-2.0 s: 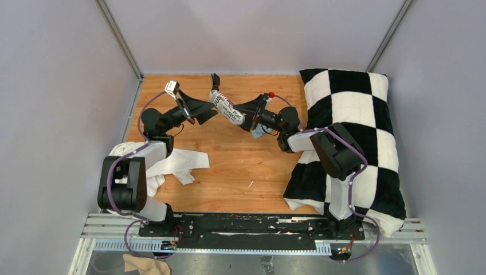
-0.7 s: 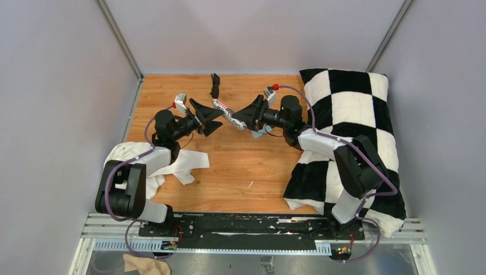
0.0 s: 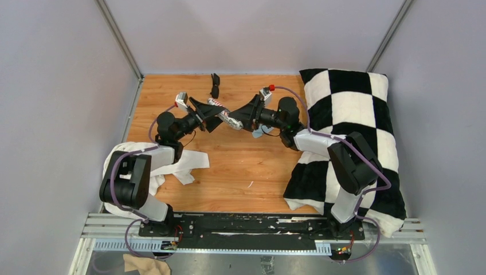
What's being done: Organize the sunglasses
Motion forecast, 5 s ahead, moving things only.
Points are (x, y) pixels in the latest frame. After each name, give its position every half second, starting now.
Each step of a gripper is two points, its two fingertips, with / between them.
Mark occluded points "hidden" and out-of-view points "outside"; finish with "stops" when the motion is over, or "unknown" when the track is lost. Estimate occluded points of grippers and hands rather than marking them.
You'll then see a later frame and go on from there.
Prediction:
printed glasses case: (225, 113) (225, 112) (225, 110) (227, 108) (227, 107) (225, 107) (229, 116) (232, 123) (233, 126) (233, 129) (233, 131)
robot's left gripper: (225, 117)/(224, 107) (224, 115)/(222, 108) (224, 113)/(222, 107) (225, 110)/(224, 107) (224, 112)/(224, 111) (223, 113)/(223, 115) (225, 121)/(224, 123) (229, 128)/(226, 131) (229, 132)/(227, 132) (227, 135)/(226, 135) (227, 136)/(227, 136)
robot's right gripper: (229, 116)/(231, 122) (228, 113)/(228, 122) (232, 109)/(228, 119) (235, 106)/(230, 116) (236, 103)/(230, 114) (235, 102)/(229, 113) (234, 100)/(228, 111) (231, 104)/(231, 104) (257, 97)/(254, 107) (254, 120)/(256, 120) (243, 131)/(243, 130)

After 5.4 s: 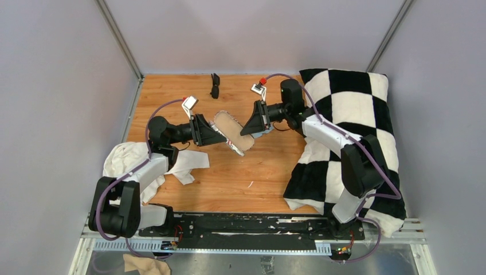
printed glasses case: (232, 132) (233, 129) (239, 125) (224, 130) (212, 127) (206, 124) (203, 124) stops
light blue cleaning cloth: (261, 128) (261, 128) (261, 128) (261, 128) (261, 128) (261, 128) (261, 128) (261, 128) (261, 128) (261, 129) (260, 140)
robot's left gripper: (227, 137)/(226, 138) (227, 135)/(227, 136) (215, 130)/(218, 128) (182, 125)/(198, 118) (179, 138)/(196, 130) (177, 140)/(194, 132) (189, 140)/(207, 134) (198, 141)/(217, 136) stops
robot's right gripper: (240, 134)/(240, 134) (239, 133)/(240, 133) (246, 130)/(247, 130) (235, 136)/(236, 136) (220, 134)/(221, 134) (205, 126)/(222, 132) (250, 113)/(268, 115) (263, 131)/(271, 129) (260, 130)/(264, 129) (259, 130)/(259, 130) (265, 133)/(265, 133)

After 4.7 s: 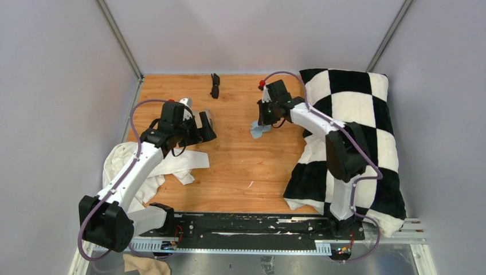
light blue cleaning cloth: (260, 129) (260, 148) (261, 155) (263, 157) (264, 157) (266, 153) (253, 137) (245, 140) (245, 146) (243, 150) (243, 150)
robot's left gripper: (196, 140)/(216, 135) (202, 141)/(221, 137) (229, 149)/(246, 150) (245, 156)/(256, 156) (252, 158)/(256, 158) (256, 150)/(256, 150) (254, 103)/(254, 103) (235, 158)/(235, 158) (236, 148)/(236, 148) (230, 158)/(240, 158) (211, 145)/(219, 143)
robot's right gripper: (259, 124)/(259, 124) (269, 160)/(269, 160) (271, 170)/(271, 170) (272, 172)/(272, 172) (272, 172)/(272, 172) (274, 164)/(274, 164) (268, 108)/(268, 108) (269, 155)/(270, 155) (255, 141)/(262, 141) (254, 141)/(260, 141) (234, 139)/(242, 136)

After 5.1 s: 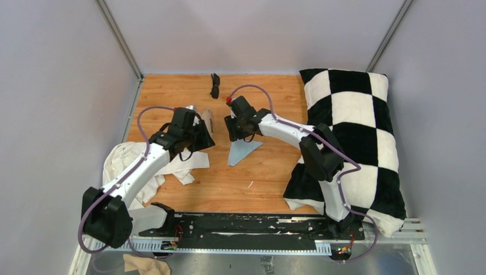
light blue cleaning cloth: (243, 150) (243, 150) (243, 150) (245, 152) (255, 158) (257, 159) (257, 159) (257, 159) (259, 149) (259, 143) (259, 137)
robot's left gripper: (206, 146)/(214, 143) (199, 150)/(207, 147) (199, 151)/(207, 148) (204, 153)/(211, 150) (214, 160)/(223, 157) (230, 152)/(239, 151) (235, 154)/(242, 154) (242, 152)/(242, 152) (243, 149)/(243, 149) (246, 127)/(246, 127) (248, 138)/(248, 138)
robot's right gripper: (231, 139)/(239, 136) (231, 143)/(237, 140) (236, 141)/(236, 141) (256, 148)/(256, 148) (268, 166)/(277, 163) (267, 152)/(275, 152) (264, 148)/(271, 147) (264, 147)/(264, 147) (263, 141)/(263, 141) (266, 134)/(266, 134) (272, 131)/(272, 131)

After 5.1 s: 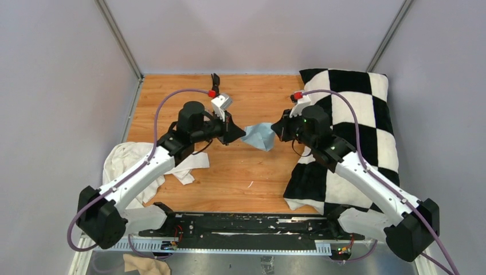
light blue cleaning cloth: (259, 136) (258, 141) (257, 147) (256, 155) (254, 164) (255, 159) (255, 153) stops
robot's left gripper: (246, 133)/(246, 133) (246, 141)/(246, 141) (243, 140)/(243, 140) (241, 150)/(241, 150) (239, 156)/(239, 156) (245, 147)/(245, 147) (241, 135)/(248, 137) (232, 130)/(240, 131) (230, 163)/(238, 163) (237, 162)/(242, 162) (239, 162)/(241, 162)
robot's right gripper: (272, 126)/(272, 126) (270, 132)/(270, 132) (272, 136)/(272, 136) (268, 146)/(268, 146) (268, 158)/(268, 158) (267, 143)/(267, 143) (264, 140)/(272, 138) (274, 133)/(284, 132) (270, 164)/(278, 165) (266, 166)/(272, 168) (266, 165)/(269, 166)

